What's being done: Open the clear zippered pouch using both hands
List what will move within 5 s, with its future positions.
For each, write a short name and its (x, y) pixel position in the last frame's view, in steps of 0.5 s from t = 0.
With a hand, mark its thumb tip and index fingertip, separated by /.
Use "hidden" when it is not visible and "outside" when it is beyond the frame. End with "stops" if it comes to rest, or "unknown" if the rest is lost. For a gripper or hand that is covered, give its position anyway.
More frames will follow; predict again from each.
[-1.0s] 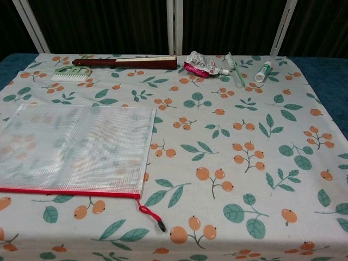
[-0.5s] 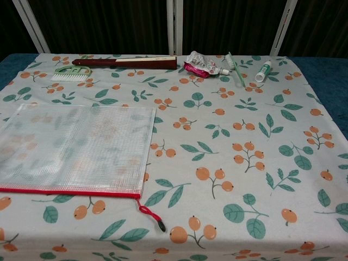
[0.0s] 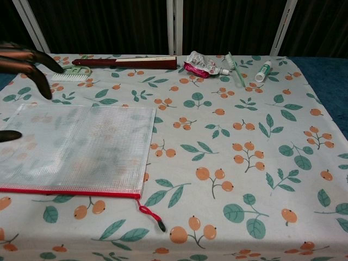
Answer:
clear mesh pouch with red zipper: (72, 149) (72, 149) (72, 149) (72, 149) (72, 149) (72, 148) (68, 143) (54, 129) (48, 122) (46, 121) (52, 117)
left robot hand: (21, 134)/(50, 98) (119, 190)/(140, 171) (141, 211)/(157, 194) (142, 221)/(151, 208) (147, 220)/(151, 213) (147, 208)/(149, 203) (132, 154)/(135, 149) (104, 98)/(107, 94) (87, 70)/(90, 65) (81, 66)/(85, 60) (75, 70)/(78, 64)
right robot hand: outside outside outside outside outside outside outside (206, 76)/(157, 18) (155, 83)/(119, 42) (110, 91)/(91, 63) (96, 75)/(92, 66)

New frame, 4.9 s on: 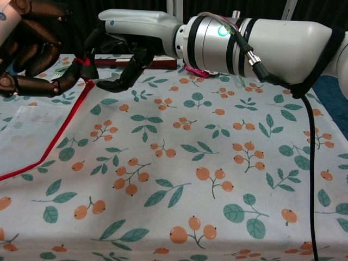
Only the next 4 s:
clear mesh pouch with red zipper: (48, 122) (62, 104) (85, 84) (127, 62) (157, 60) (163, 64) (153, 100) (158, 124) (169, 132)
left robot hand: (78, 66)/(81, 60) (67, 81)/(68, 74) (61, 100)/(61, 93) (67, 127)/(67, 122) (65, 145)/(65, 139) (57, 146)/(57, 141) (46, 141)/(48, 112) outside outside
right robot hand: (97, 84)/(93, 74) (94, 50)/(90, 42) (103, 19)/(98, 13) (140, 1)/(135, 0) outside (200, 0)/(194, 0) (186, 47)/(181, 44) (217, 115)/(206, 109) (295, 140)/(259, 97)

